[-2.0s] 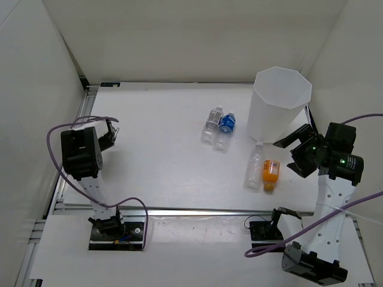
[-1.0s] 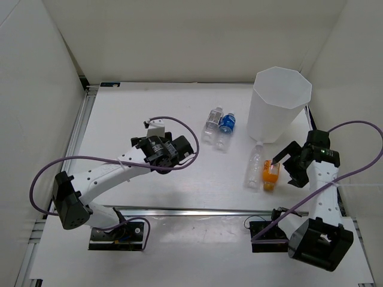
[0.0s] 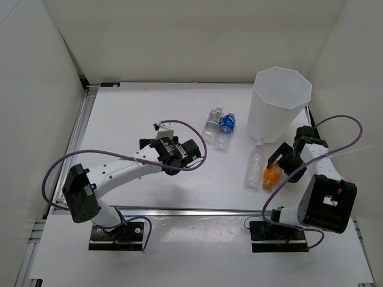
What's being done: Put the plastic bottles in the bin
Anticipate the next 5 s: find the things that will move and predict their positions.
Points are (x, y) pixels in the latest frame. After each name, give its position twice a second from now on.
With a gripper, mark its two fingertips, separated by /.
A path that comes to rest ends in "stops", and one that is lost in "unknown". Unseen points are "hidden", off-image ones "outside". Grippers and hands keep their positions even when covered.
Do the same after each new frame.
orange bottle: (272, 175) (279, 176) (302, 124) (297, 87) hidden hidden hidden hidden hidden hidden hidden
clear unlabeled bottle: (254, 166) (254, 166) (254, 166) (254, 166) (254, 166) (254, 166) (255, 166) (256, 166) (274, 105) (306, 55) hidden
robot's left gripper: (142, 156)/(164, 154) (143, 157)/(165, 155) (154, 151)/(176, 152) (165, 138)/(187, 140) (168, 129)/(189, 127) (161, 133)/(181, 129) (158, 137)/(178, 132) (156, 144)/(176, 140) (155, 144)/(175, 140) (159, 137)/(179, 132) (175, 105)/(194, 99)
robot's right gripper: (269, 167)/(284, 180) (276, 171)/(287, 180) (305, 112)/(314, 127) (304, 66)/(312, 80) (280, 74)/(298, 89) (250, 146)/(269, 156) (245, 158)/(264, 168) (246, 171)/(260, 180) (251, 135)/(260, 141) (293, 57)/(301, 65) (284, 66)/(300, 82)

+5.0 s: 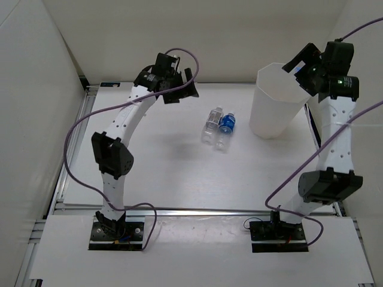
clear bottle with white label: (212, 125) (212, 125) (212, 125) (212, 125) (213, 125) (207, 120) (202, 103) (214, 122) (210, 135) (215, 136) (218, 137)
blue-label bottle: (225, 132) (225, 132) (225, 132) (226, 132) (229, 133) (230, 134) (230, 134) (230, 134) (240, 132) (235, 134) (232, 135)
white octagonal bin: (280, 100) (280, 100) (280, 100) (280, 100) (280, 100) (280, 100) (279, 99) (276, 94) (276, 97) (274, 104) (272, 113)
robot's left gripper: (178, 101)/(197, 95) (197, 116)/(213, 116) (203, 116)/(218, 119) (203, 121)/(218, 124) (207, 123)/(219, 125) (198, 120)/(211, 121) (193, 95)/(206, 95) (199, 77)/(204, 77) (195, 85)/(207, 85) (193, 102)/(206, 101) (195, 111)/(210, 110)
robot's right gripper: (284, 67)/(300, 83) (282, 81)/(297, 98) (283, 89)/(298, 106) (285, 94)/(300, 111) (291, 89)/(307, 107) (307, 89)/(319, 108) (303, 98)/(308, 106) (301, 106)/(301, 106) (301, 108)/(301, 108) (299, 113)/(299, 113) (297, 119)/(298, 121)

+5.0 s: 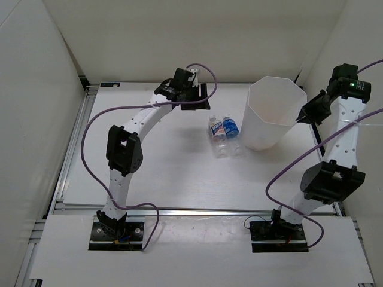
clear bottle with white label: (218, 137) (218, 137) (218, 137) (219, 137) (214, 140) (205, 122) (239, 56) (267, 67) (262, 98) (267, 102) (270, 102)
robot's left gripper: (195, 108)/(209, 107) (198, 120)/(215, 117) (207, 121)/(223, 117) (210, 130)/(227, 127) (208, 138)/(222, 137) (199, 130)/(212, 126) (231, 43)/(242, 44) (269, 74)/(279, 78) (259, 81)/(273, 88) (209, 89)/(226, 96) (206, 126)/(221, 128)
robot's right gripper: (297, 120)/(298, 121) (288, 108)/(303, 126) (300, 93)/(316, 113) (296, 102)/(312, 122) (296, 104)/(312, 124) (295, 105)/(312, 126) (297, 113)/(313, 133) (305, 112)/(323, 132) (304, 113)/(322, 133) (300, 114)/(317, 134) (299, 113)/(316, 133)

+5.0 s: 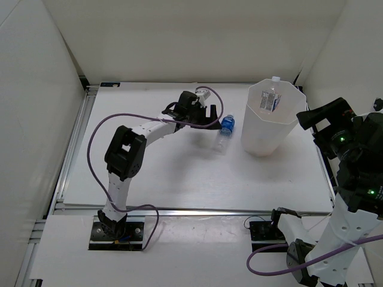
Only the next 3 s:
blue-label bottle: (224, 134) (225, 134) (224, 133) (220, 78) (232, 43) (262, 77) (287, 111)
robot's left gripper: (207, 126)/(221, 127) (216, 124)/(231, 126) (218, 136)/(228, 137) (202, 116)/(211, 115) (237, 44)/(245, 45) (270, 75)/(278, 78) (255, 92)/(269, 98)
robot's right gripper: (300, 113)/(316, 132) (305, 112)/(324, 131) (306, 110)/(325, 130) (302, 113)/(320, 133) (300, 115)/(317, 134) (304, 114)/(322, 133) (312, 115)/(328, 137)

